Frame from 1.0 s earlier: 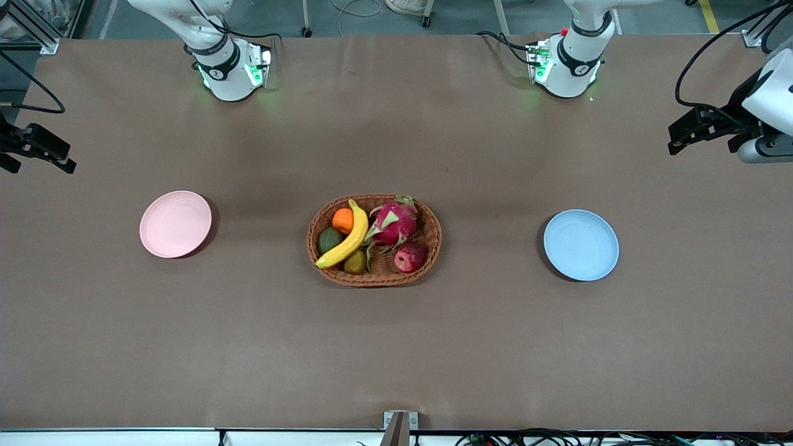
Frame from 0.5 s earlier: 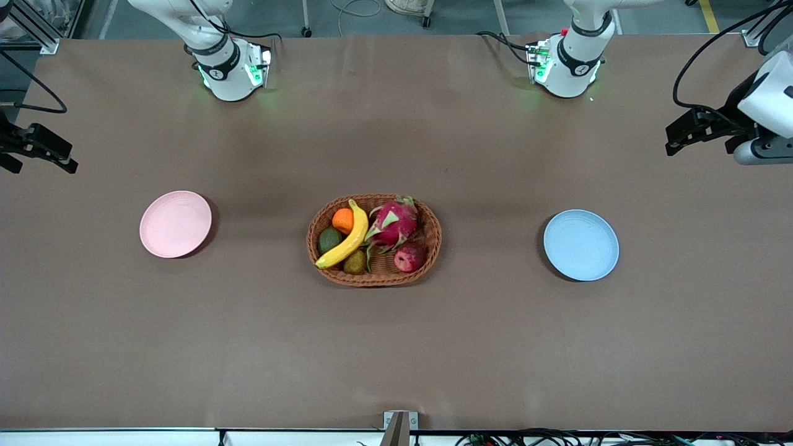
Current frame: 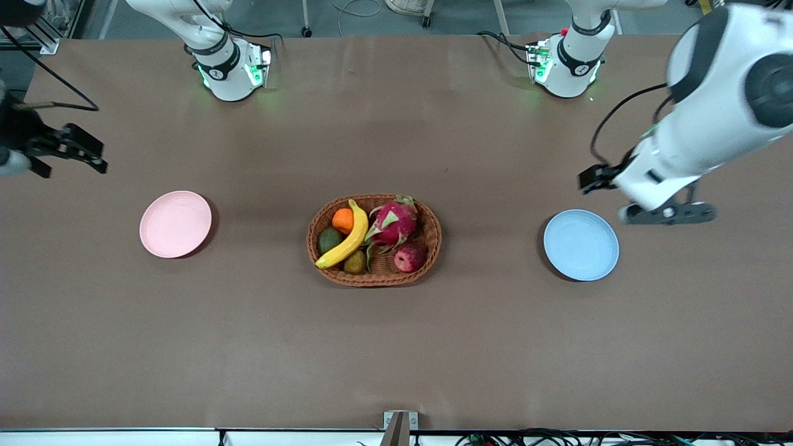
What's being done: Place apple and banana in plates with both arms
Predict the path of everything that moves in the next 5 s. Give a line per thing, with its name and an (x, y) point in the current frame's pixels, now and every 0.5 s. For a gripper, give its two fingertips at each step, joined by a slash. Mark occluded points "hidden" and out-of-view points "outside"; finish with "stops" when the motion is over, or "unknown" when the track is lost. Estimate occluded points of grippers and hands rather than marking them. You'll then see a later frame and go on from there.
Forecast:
yellow banana: (348, 239) (348, 239) (348, 239) (348, 239) (348, 239) (348, 239) (348, 239) (348, 239) (347, 240) (338, 247) (259, 240)
red apple: (409, 258) (409, 258) (409, 258) (409, 258) (409, 258) (409, 258) (409, 258) (413, 255) (464, 255) (550, 257) (584, 242)
robot's left gripper: (590, 189)/(638, 188) (491, 230)/(531, 220) (420, 264)/(452, 246) (401, 268)/(426, 247) (399, 266)/(423, 243) (400, 265)/(422, 244) (402, 262)/(418, 247) (409, 257)/(425, 241) (454, 257)/(472, 239) (550, 263)/(569, 248) (580, 248)/(600, 236)
robot's right gripper: (51, 173)/(103, 170) (141, 223)/(184, 215) (236, 243)/(273, 243) (297, 238)/(326, 253) (322, 241)/(341, 259) (334, 236)/(353, 253) (337, 234)/(357, 250) (342, 235)/(357, 248) (345, 238)/(355, 247) (342, 247)/(352, 256) (260, 242)/(273, 249)

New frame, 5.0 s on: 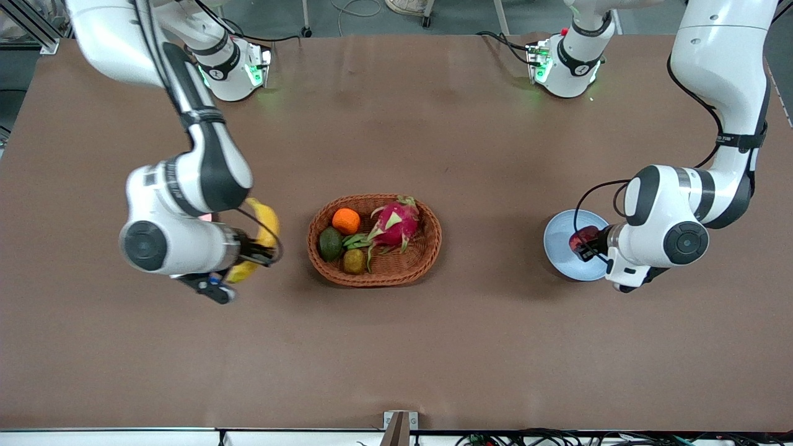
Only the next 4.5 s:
yellow banana: (259, 240) (187, 235) (161, 225) (172, 222) (176, 220) stops
red apple: (584, 242) (576, 241) (565, 229) stops
robot's left gripper: (580, 248)/(600, 236) (575, 246)/(597, 233) (590, 256)/(622, 237) (639, 230)/(682, 214) (664, 161)/(718, 153) (655, 135)/(708, 131) stops
robot's right gripper: (260, 242)/(273, 249) (184, 229)/(198, 231) (159, 219)/(172, 218) (178, 213)/(190, 212) (175, 212)/(188, 211) (154, 213)/(183, 212) (61, 203)/(102, 205) (12, 200)/(61, 201) (11, 186)/(62, 187) (22, 172)/(72, 174)

